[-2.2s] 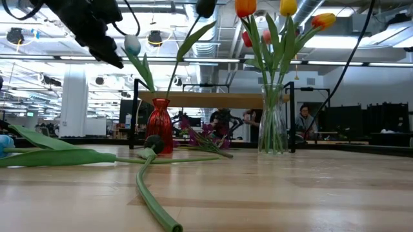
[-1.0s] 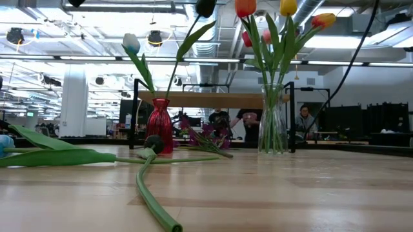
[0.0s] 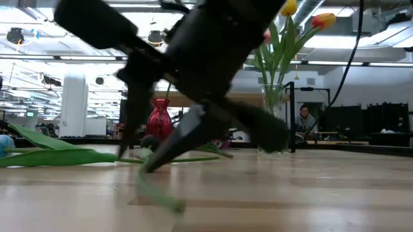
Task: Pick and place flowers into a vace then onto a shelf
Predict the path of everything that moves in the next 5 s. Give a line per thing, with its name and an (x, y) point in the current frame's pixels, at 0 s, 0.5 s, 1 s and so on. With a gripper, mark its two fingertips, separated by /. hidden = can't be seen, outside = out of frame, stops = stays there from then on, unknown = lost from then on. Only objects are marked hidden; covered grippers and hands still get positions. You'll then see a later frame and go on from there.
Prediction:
black tulip: (143, 169) (134, 170) hidden hidden hidden hidden hidden hidden hidden hidden hidden
long blue and white tulip: (84, 155) (84, 155) (65, 162) (40, 170) stops
robot's right gripper: (120, 158)/(143, 169) (146, 211)/(150, 213) (114, 148)/(114, 148) outside outside outside outside outside outside outside outside

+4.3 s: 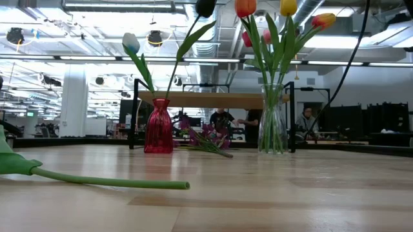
black tulip: hidden hidden (123, 10) (131, 26) (137, 35) (137, 45) (136, 59) (139, 63) (139, 63) (139, 63) hidden
robot's left gripper: outside outside outside (132, 11)/(132, 11) (142, 18)/(142, 17) (137, 35)/(133, 24) (114, 45)/(108, 34) (101, 41)/(92, 30) (98, 42)/(88, 30) (95, 40)/(85, 27) (94, 39)/(84, 25)
robot's right gripper: outside outside outside outside outside outside outside outside outside outside (19, 171)/(54, 174)

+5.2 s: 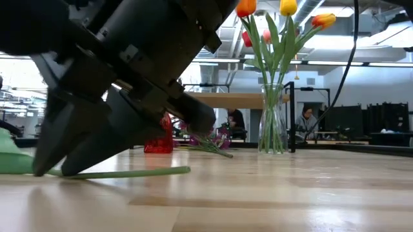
long blue and white tulip: (43, 168) (49, 166) (58, 163) (67, 160) (71, 159) (72, 159) (59, 162) hidden hidden hidden hidden
robot's left gripper: (94, 40)/(84, 25) (92, 41)/(82, 27) (92, 41)/(81, 27) (92, 41)/(81, 27) (89, 45)/(79, 30) (88, 44)/(77, 29) (87, 44)/(76, 29) (76, 49)/(63, 33) (86, 9)/outside outside outside
robot's right gripper: (48, 178)/(70, 178) (75, 193)/(75, 193) (9, 171)/(45, 172) (37, 132)/(63, 134) (82, 155)/(100, 152) (93, 195)/(105, 193) (51, 166)/(51, 166) outside outside outside outside

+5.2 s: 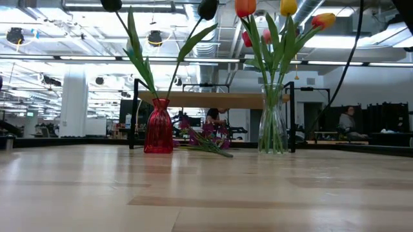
long blue and white tulip: hidden hidden hidden hidden hidden hidden hidden hidden (165, 10) (163, 15) (161, 19)
robot's left gripper: outside outside outside outside outside outside outside outside (169, 6)/(169, 6) (168, 10)/(168, 10) (166, 12)/(166, 12)

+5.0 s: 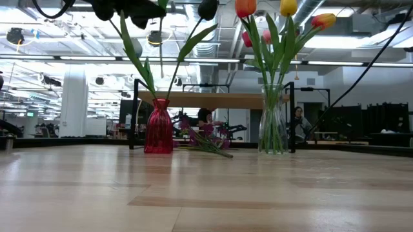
long blue and white tulip: (161, 19) (160, 12) (159, 4) (154, 3) (151, 3) (147, 4) hidden hidden hidden (159, 14) (160, 24)
robot's left gripper: (166, 12)/(166, 12) outside outside outside outside outside outside outside outside outside outside

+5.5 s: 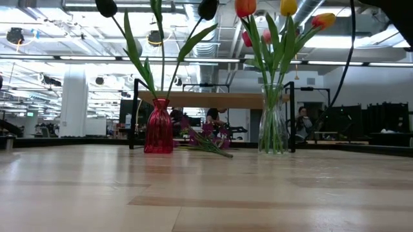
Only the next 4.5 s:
long blue and white tulip: (161, 34) (161, 35) (157, 40) (153, 46) (149, 52) (145, 60) (141, 67) stops
robot's right gripper: outside (159, 2)/(159, 2) (150, 12)/(151, 12) (140, 9)/(149, 11) (133, 4)/(149, 8) (130, 19)/(146, 25) outside outside outside outside

